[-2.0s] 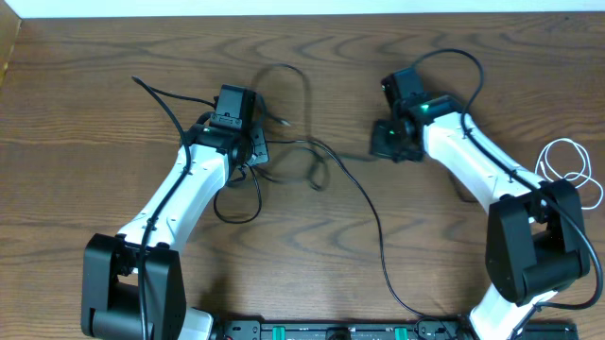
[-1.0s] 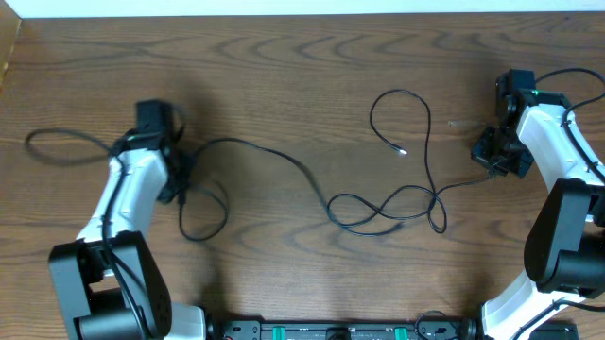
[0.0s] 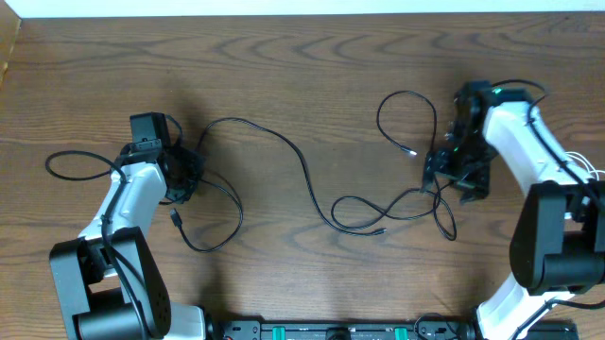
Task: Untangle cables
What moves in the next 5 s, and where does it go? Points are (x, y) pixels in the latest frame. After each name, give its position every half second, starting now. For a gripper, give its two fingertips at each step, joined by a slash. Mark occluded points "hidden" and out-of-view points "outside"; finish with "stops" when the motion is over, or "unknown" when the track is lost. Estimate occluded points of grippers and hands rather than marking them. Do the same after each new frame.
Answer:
shorter black USB cable: (264, 186) (264, 186) (265, 185) (320, 176) (361, 166) (364, 164) (359, 164) stops
longer black cable: (423, 177) (427, 164) (507, 143) stops
robot's left gripper: (195, 174)/(196, 173) (195, 174)/(196, 173) (202, 170)/(203, 169) (265, 151)/(266, 150) (326, 105)/(327, 104) (311, 148)/(351, 135) (299, 163)/(340, 153) stops
robot's right gripper: (423, 190)/(456, 200) (449, 176)/(449, 176) (497, 133)/(539, 158) (488, 136)/(529, 163) stops

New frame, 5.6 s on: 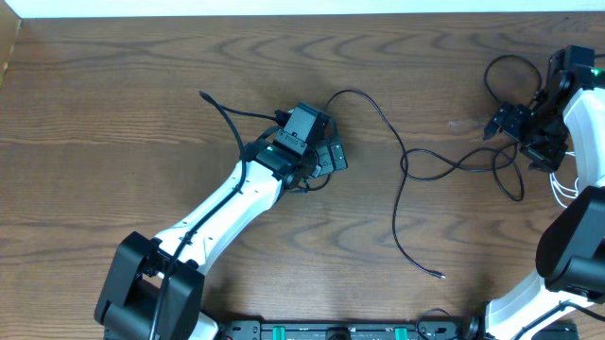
robot's right gripper: (488, 136)/(529, 164) (488, 136)/(529, 164) (488, 136)/(529, 164) (488, 136)/(529, 164) (488, 136)/(529, 164) (488, 136)/(529, 164) (488, 136)/(529, 164) (488, 136)/(529, 164) (488, 136)/(529, 163) (491, 132)/(532, 160) (527, 109)/(574, 143)

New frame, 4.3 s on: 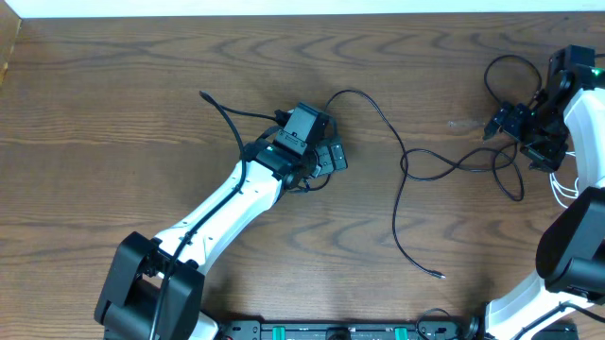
robot's right gripper: (488, 136)/(529, 163) (512, 115)/(557, 146) (545, 113)/(597, 149) (514, 134)/(573, 158) (492, 121)/(547, 138) (454, 124)/(509, 119) (455, 151)/(509, 147) (453, 176)/(506, 169) (441, 190)/(489, 188) stops

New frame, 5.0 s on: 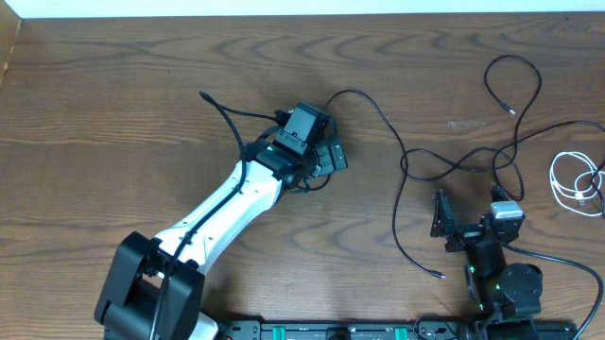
robot's left gripper: (299, 163)/(340, 153) (299, 163)/(340, 153) (299, 163)/(340, 153) (291, 165)/(334, 154) (247, 168)/(292, 156) (226, 186)/(266, 171) (217, 201)/(253, 187) (211, 213)/(247, 200) (199, 199)/(238, 191) (176, 194)/(221, 188) (171, 194)/(217, 188)

